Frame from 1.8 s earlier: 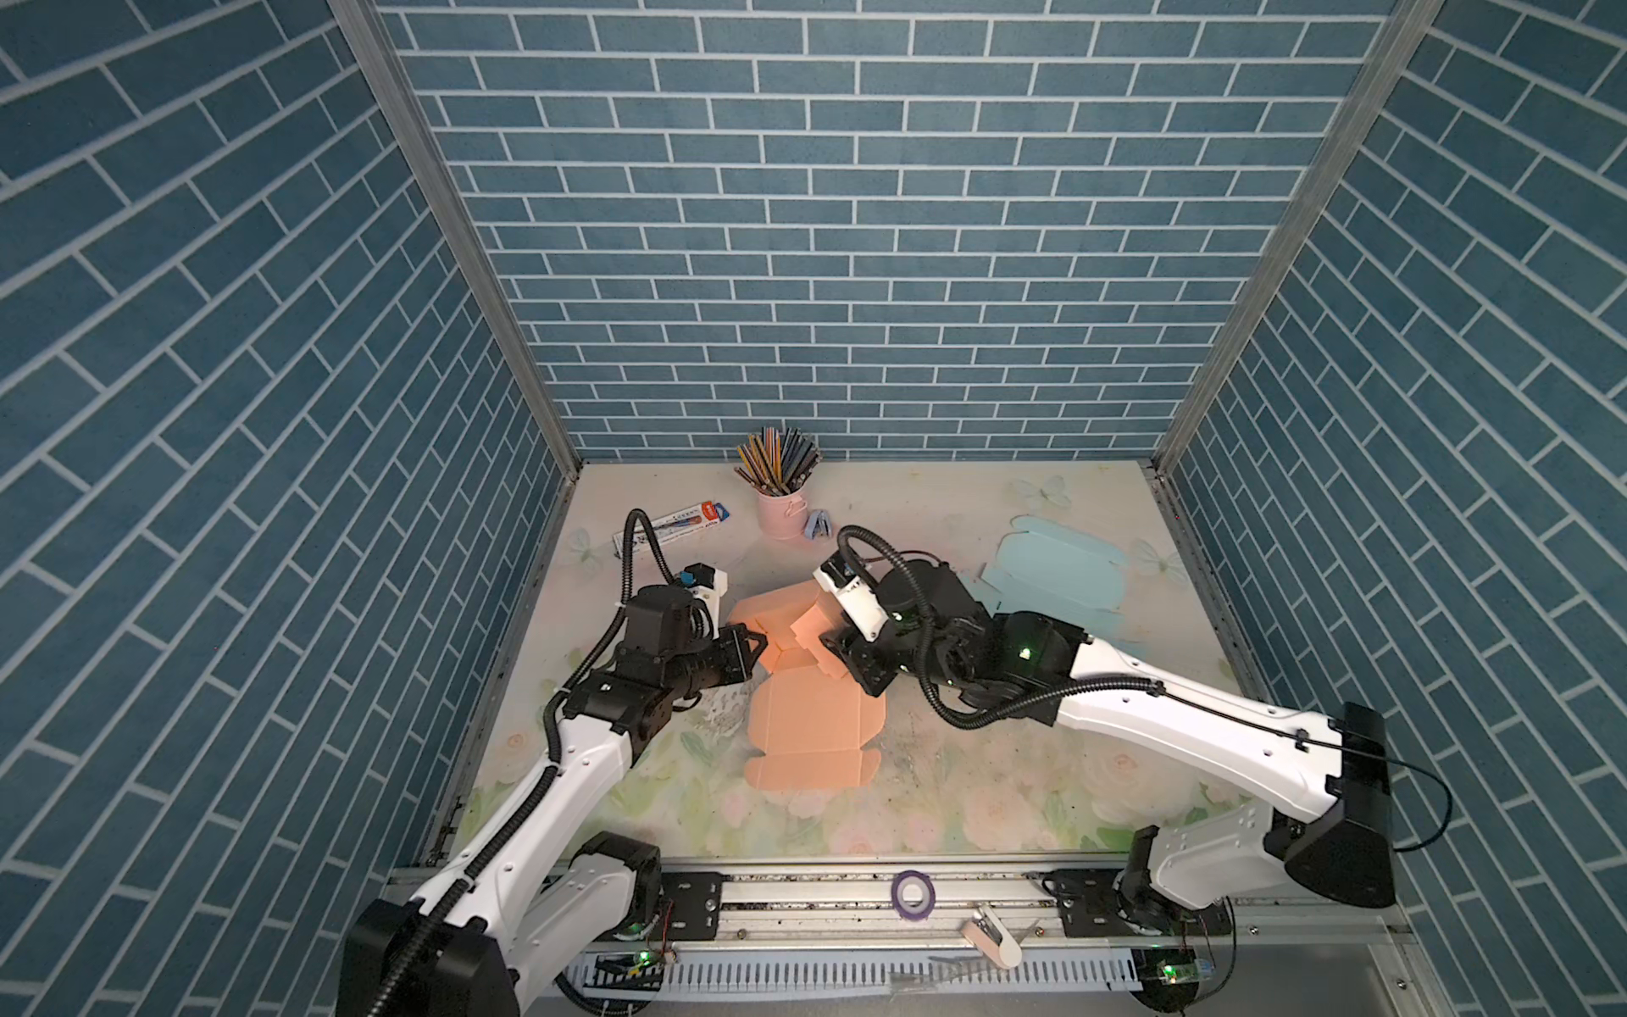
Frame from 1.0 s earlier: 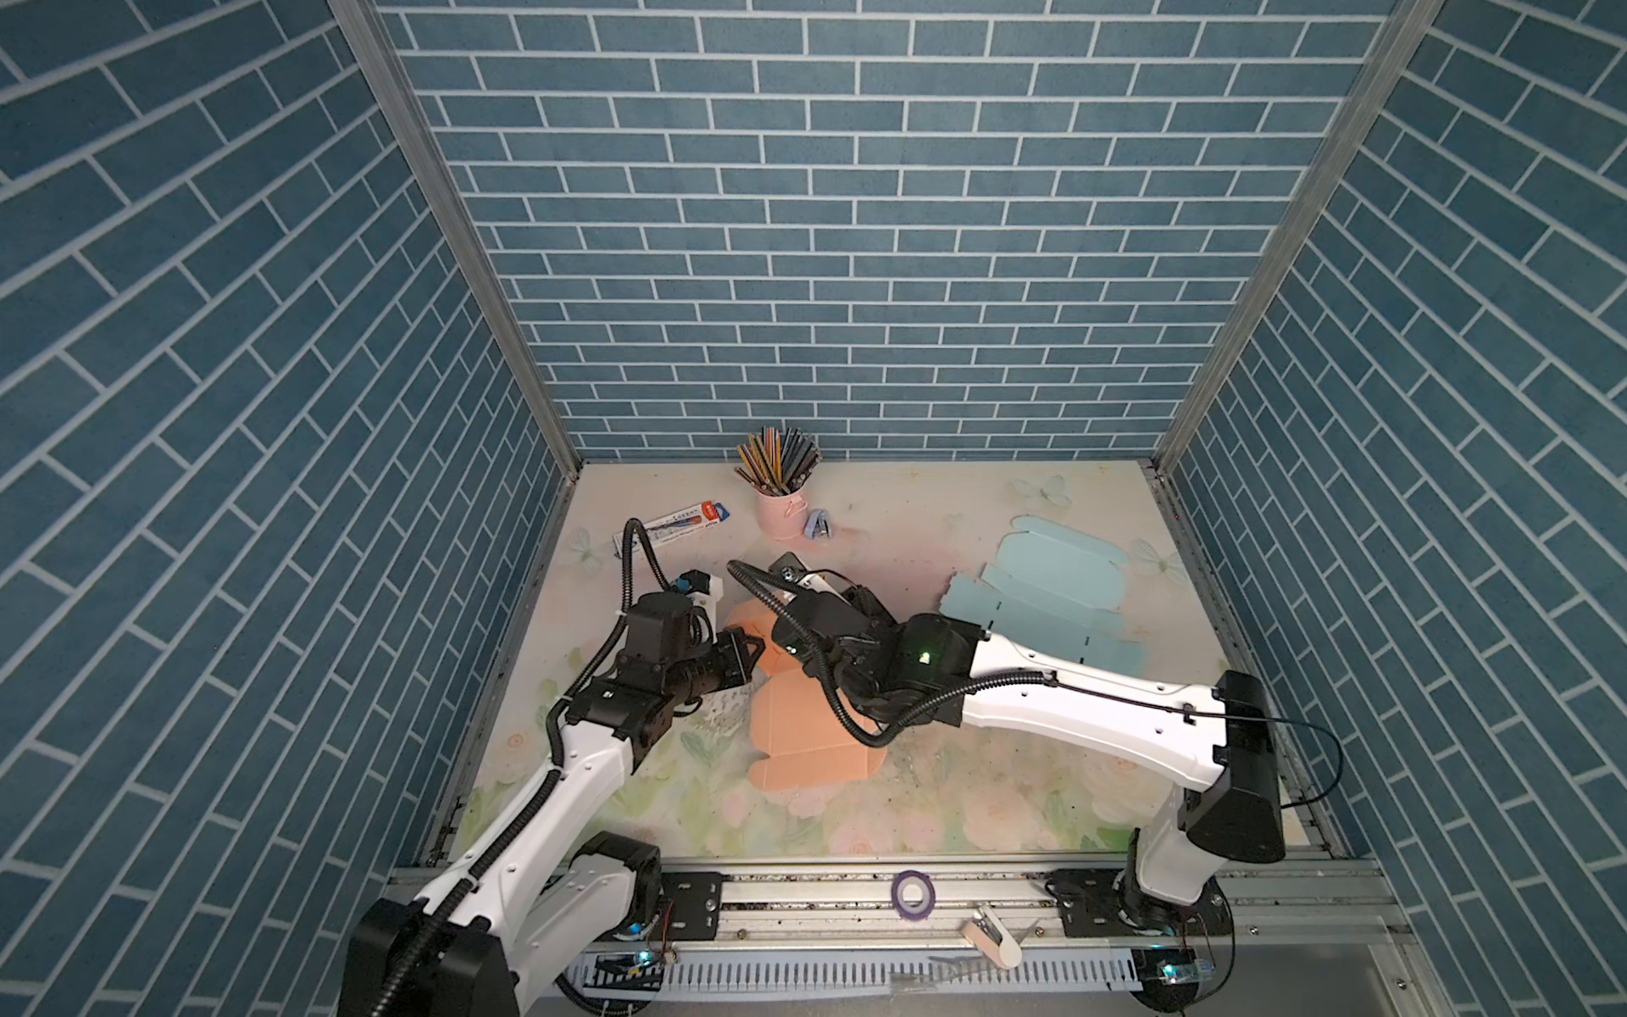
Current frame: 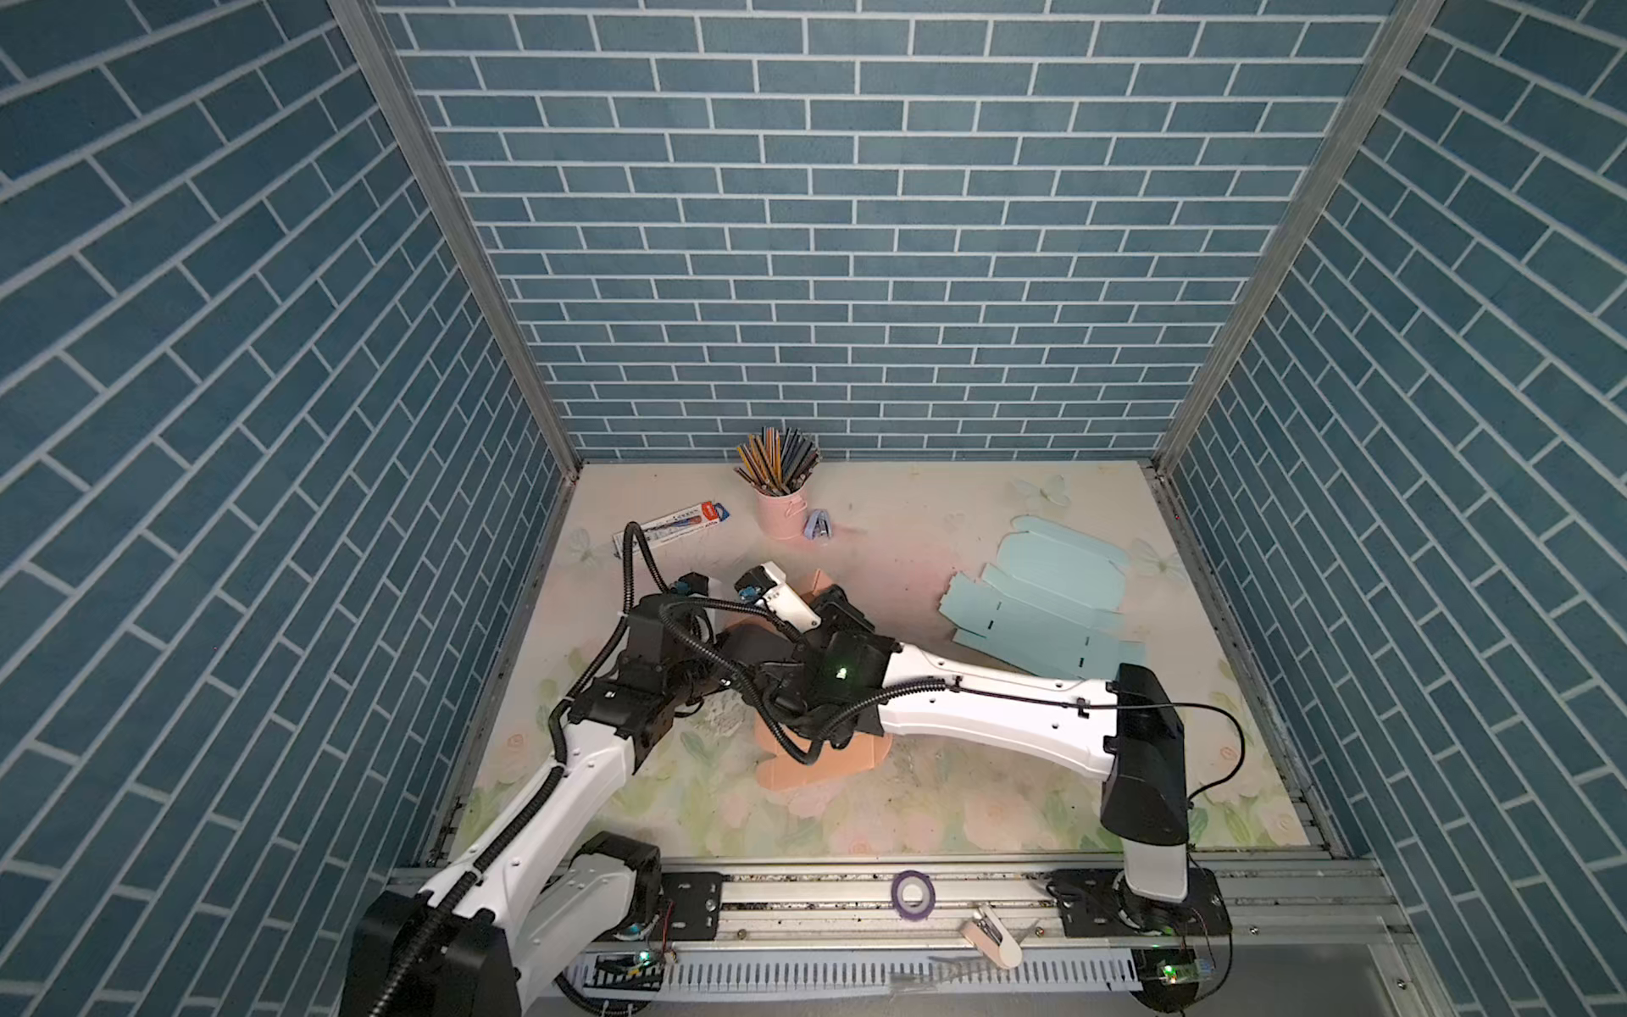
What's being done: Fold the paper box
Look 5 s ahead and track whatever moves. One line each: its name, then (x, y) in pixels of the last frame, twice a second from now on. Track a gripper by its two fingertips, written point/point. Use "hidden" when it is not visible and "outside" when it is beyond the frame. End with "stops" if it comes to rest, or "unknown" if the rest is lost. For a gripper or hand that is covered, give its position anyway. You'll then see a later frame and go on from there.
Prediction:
orange paper box: (808, 679) (808, 679) (808, 679) (813, 686) (824, 702) (834, 717) (827, 733) (821, 742) (827, 725) (834, 707) (843, 689)
robot's left gripper: (762, 646)/(764, 646) (763, 646)/(766, 645) (762, 649)/(764, 648) (763, 647)/(765, 646) (767, 642)/(771, 641) (791, 654)/(796, 654) (790, 675)/(795, 676) (785, 686)/(793, 689) (793, 663)/(811, 668) (792, 652)/(816, 661) (793, 635)/(824, 646)
robot's right gripper: (826, 596)/(834, 588) (826, 590)/(834, 582) (820, 592)/(830, 582) (802, 616)/(832, 590) (845, 580)/(888, 553) (903, 596)/(938, 586) (925, 602)/(953, 598) (947, 589)/(972, 587) stops

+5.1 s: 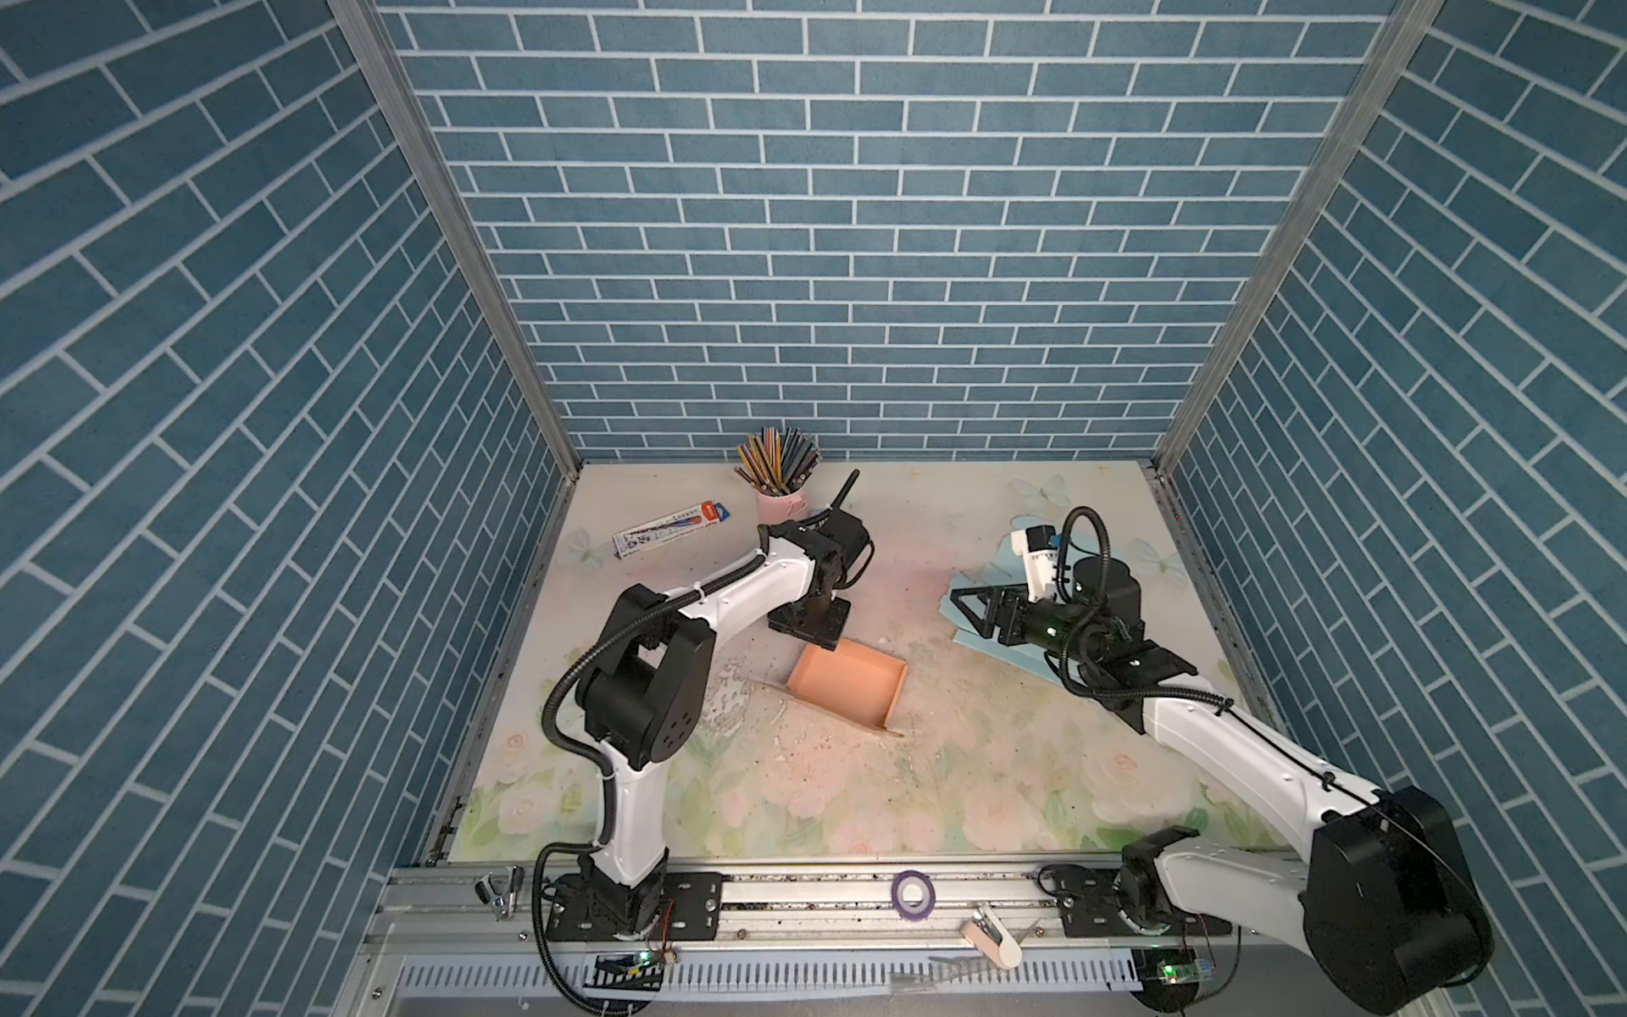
orange paper box: (844, 686) (844, 686) (844, 686) (845, 687) (858, 696) (866, 715) (850, 725) stops
robot's left gripper: (792, 629)/(825, 641) (764, 601)/(834, 620) (765, 682)/(839, 687) (772, 708)/(835, 704) (793, 706)/(820, 702) (801, 695)/(802, 694) (817, 647)/(817, 647) (839, 654)/(839, 654) stops
robot's right gripper: (955, 592)/(979, 592) (949, 598)/(975, 598) (936, 606)/(964, 602) (923, 622)/(952, 614) (923, 629)/(952, 616) (925, 636)/(953, 619) (915, 655)/(932, 618) (892, 659)/(900, 617) (882, 665)/(888, 627) (875, 666)/(877, 641) (875, 666)/(877, 649)

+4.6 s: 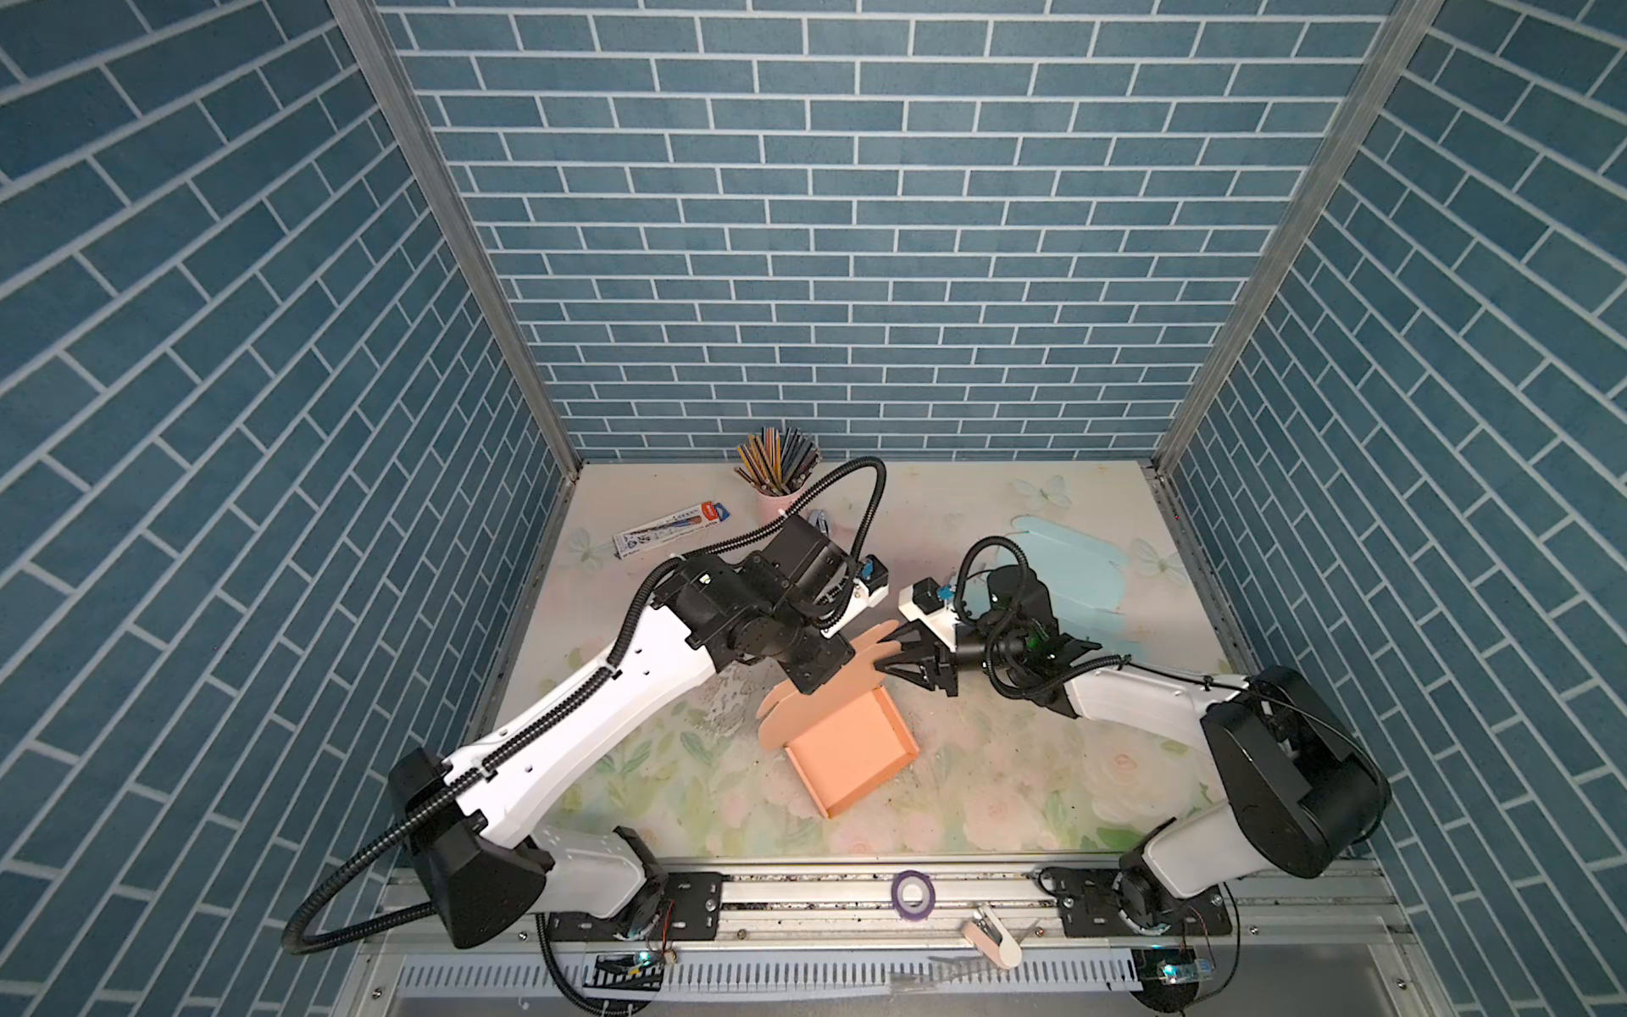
orange paper box: (844, 722) (839, 720) (842, 714) (848, 708) (858, 697) (857, 694) (856, 693) (853, 692) (840, 684) (834, 673) (831, 655)
robot's left gripper: (835, 654)/(835, 654) (830, 655)/(830, 656) (801, 647)/(829, 676) (748, 672)/(801, 687) (759, 685)/(803, 692) (778, 681)/(795, 684) (781, 682)/(792, 684) (785, 682)/(787, 683) (776, 667)/(777, 667) (776, 650)/(776, 650) (775, 641)/(776, 641)
robot's right gripper: (875, 665)/(877, 645) (876, 666)/(878, 652) (880, 664)/(880, 662) (885, 654)/(886, 653) (897, 638)/(898, 637) (897, 638)/(898, 637) (897, 638)/(898, 636) (897, 637)/(898, 636) (879, 655)/(882, 648) (880, 620)/(886, 614) (878, 609)/(883, 605)

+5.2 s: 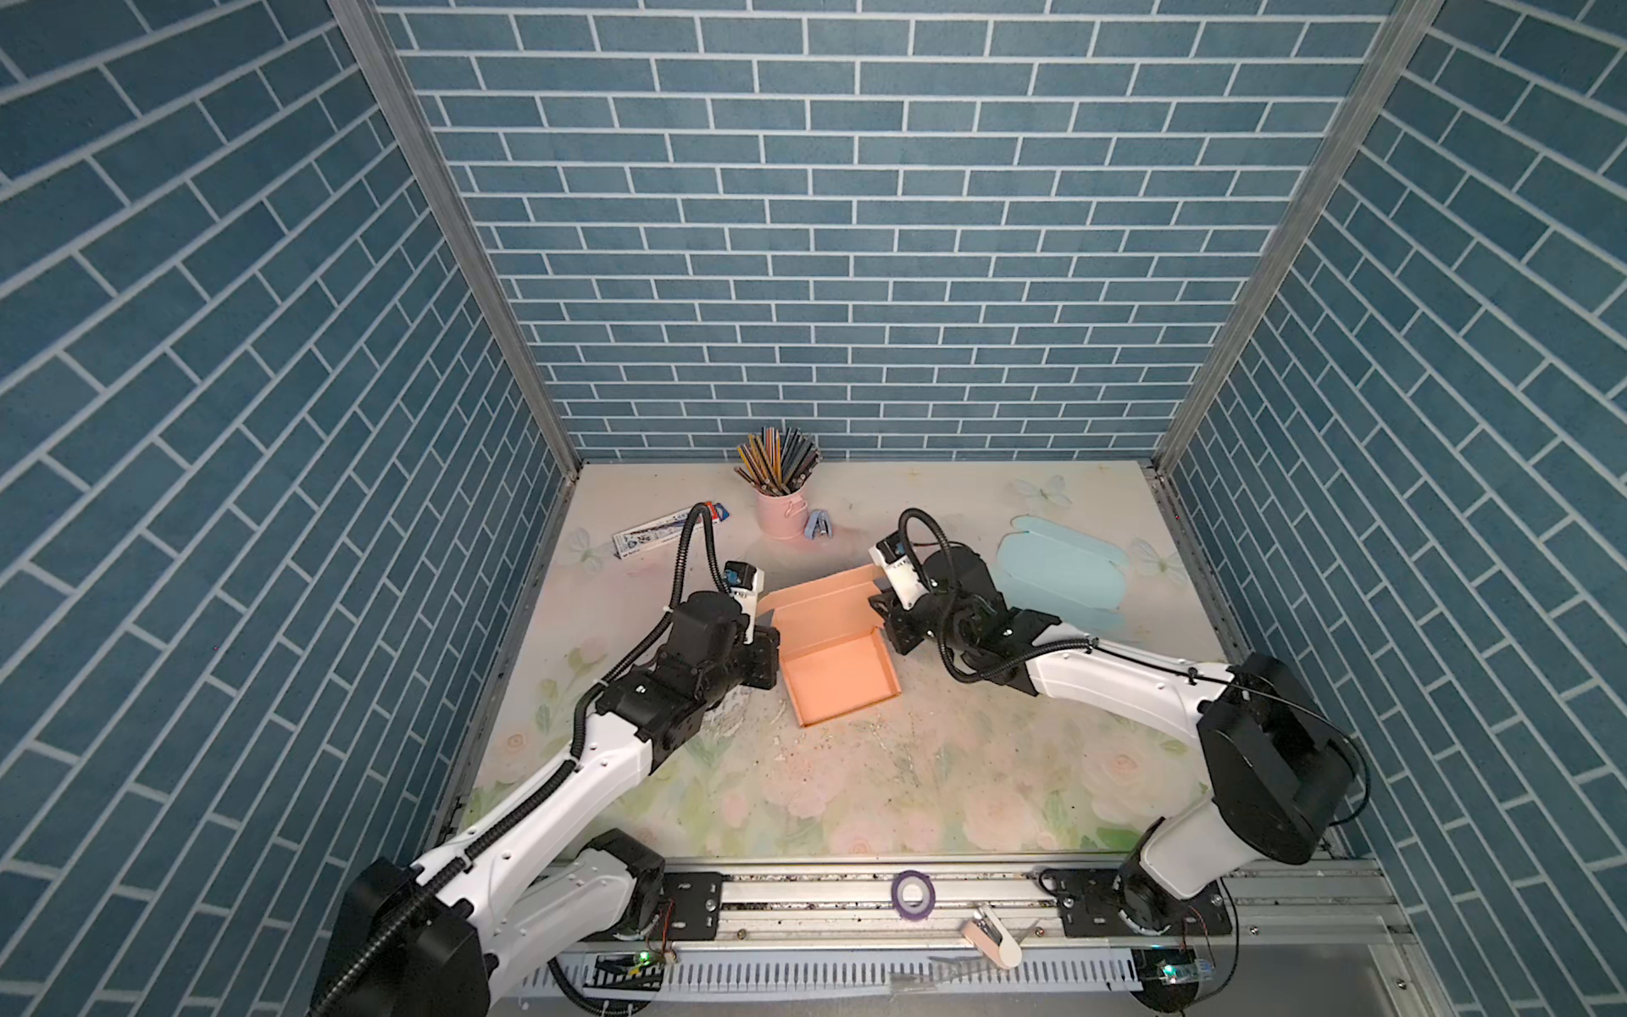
orange paper box: (829, 646) (827, 639) (827, 636) (829, 640) (831, 655) (830, 664) (829, 674) stops
robot's left gripper: (774, 633)/(775, 633) (773, 620)/(774, 620) (778, 624)/(779, 624) (781, 628)/(782, 628) (784, 647)/(785, 647) (780, 656)/(781, 656) (783, 661)/(783, 661) (783, 667)/(784, 667) stops
robot's right gripper: (869, 602)/(876, 597) (858, 604)/(869, 598) (859, 603)/(870, 598) (854, 611)/(871, 605) (855, 632)/(874, 625) (854, 645)/(873, 637) (852, 647)/(875, 639) (850, 645)/(873, 641) (848, 649)/(873, 645) stops

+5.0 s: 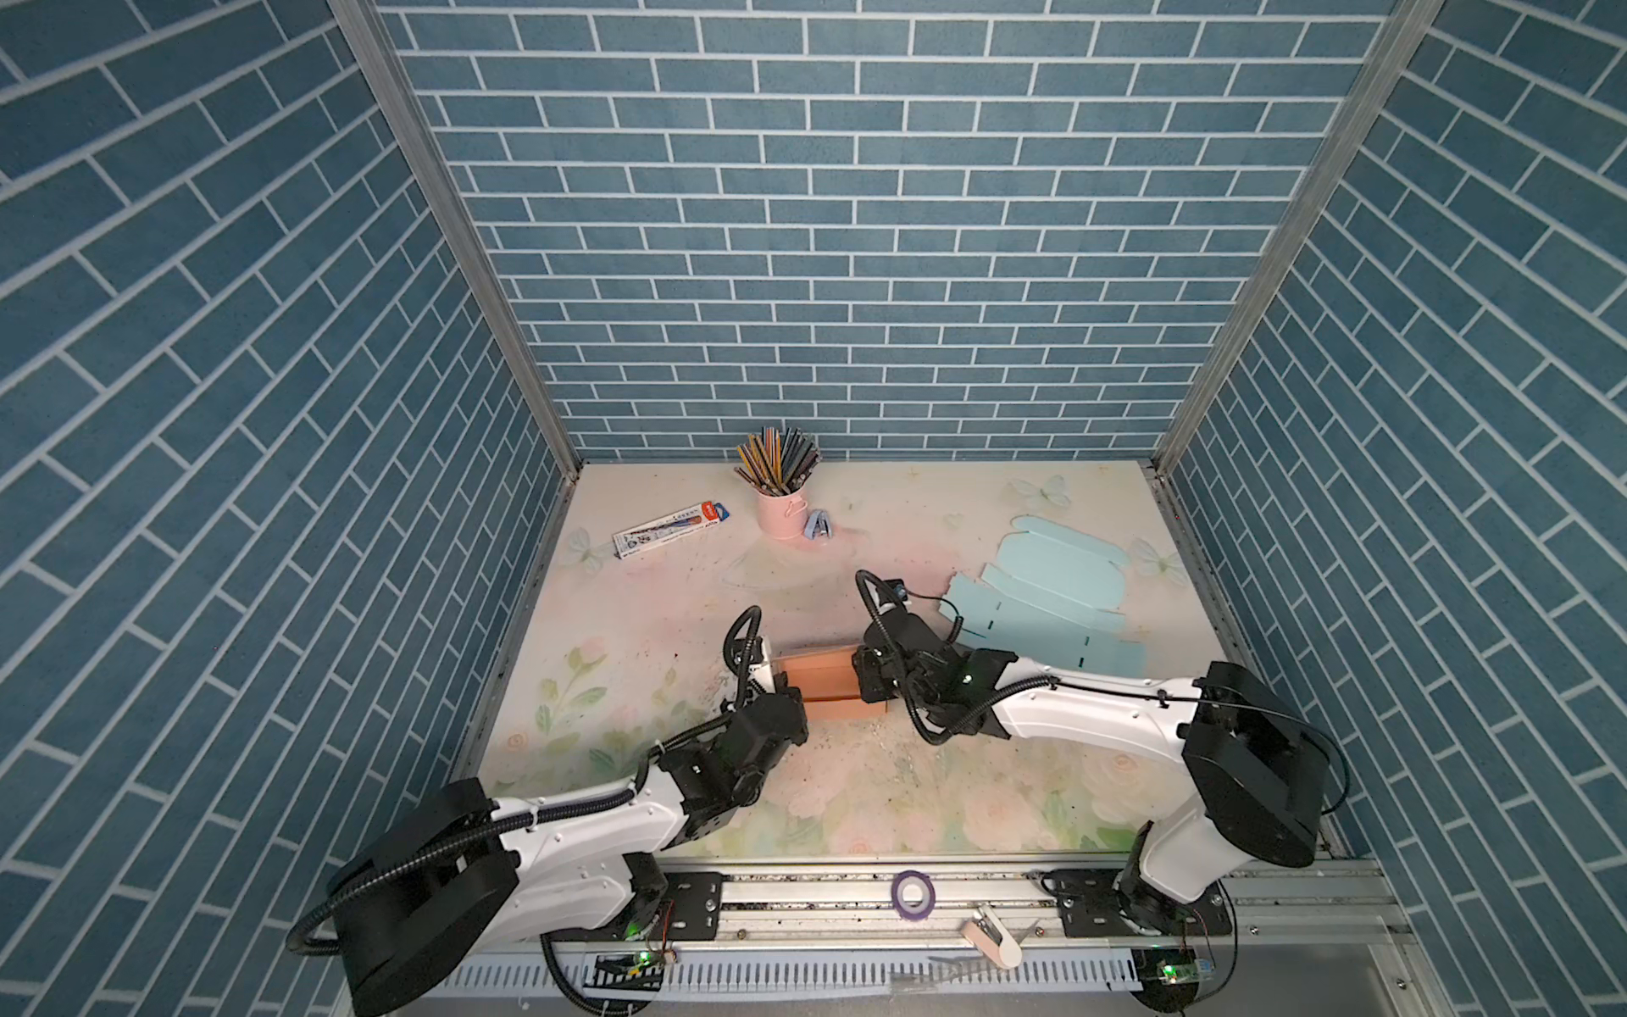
orange paper box: (829, 679) (836, 681) (841, 684) (846, 686) (851, 689) stops
robot's left gripper: (786, 678)/(787, 678) (791, 684)/(791, 684) (794, 692)/(795, 692) (802, 707)/(816, 710) (786, 739)/(839, 762) (805, 707)/(864, 744) (783, 683)/(836, 694) (798, 696)/(833, 702) (805, 699)/(831, 704) (783, 695)/(820, 703) (784, 724)/(818, 732)
robot's right gripper: (852, 660)/(877, 656) (857, 692)/(896, 681) (887, 682)/(928, 667) (888, 655)/(931, 645) (888, 683)/(929, 672) (893, 699)/(933, 687) (895, 704)/(934, 692) (895, 705)/(932, 693) (897, 708)/(933, 697) (897, 707)/(935, 693) (891, 732)/(927, 718)

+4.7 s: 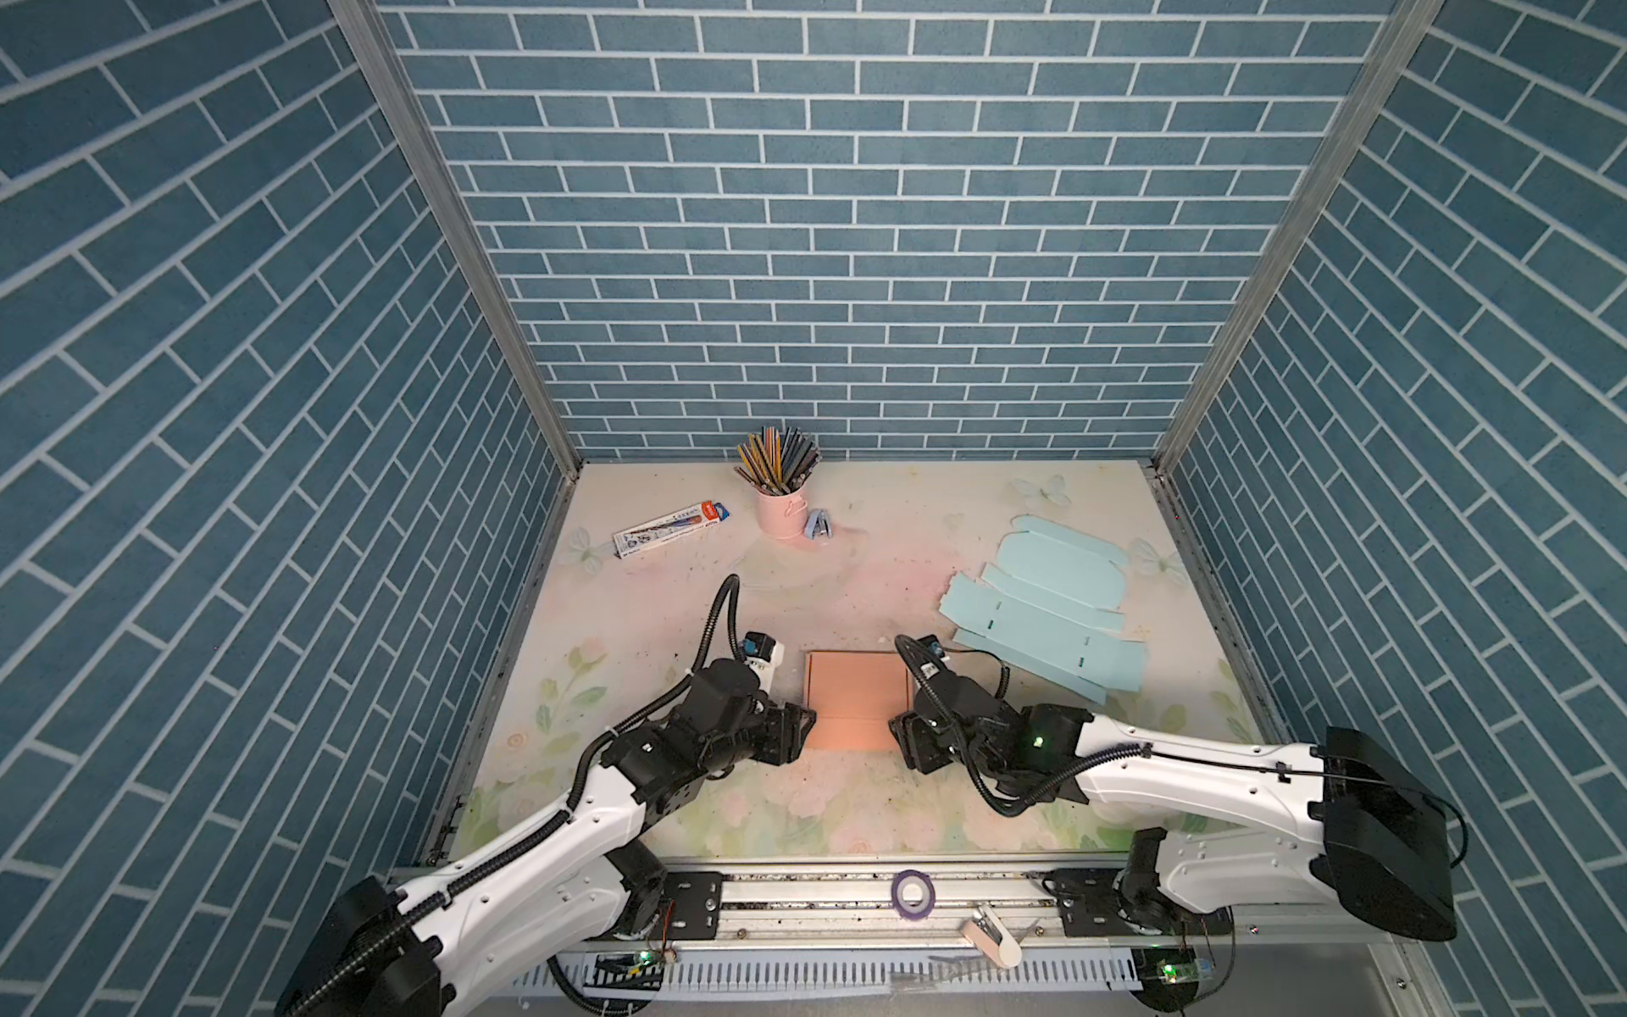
robot's left gripper: (779, 709)/(815, 717) (788, 726)/(821, 734) (791, 730)/(825, 739) (801, 742)/(834, 752) (807, 749)/(838, 759) (809, 748)/(835, 756) (808, 744)/(833, 752) stops
robot's right gripper: (892, 724)/(930, 708) (885, 737)/(921, 724) (883, 747)/(922, 733) (874, 751)/(911, 739) (873, 752)/(909, 740) (877, 748)/(914, 737) (880, 748)/(916, 737) (881, 747)/(916, 736) (885, 746)/(920, 736) (895, 737)/(933, 726) (908, 659)/(946, 649)

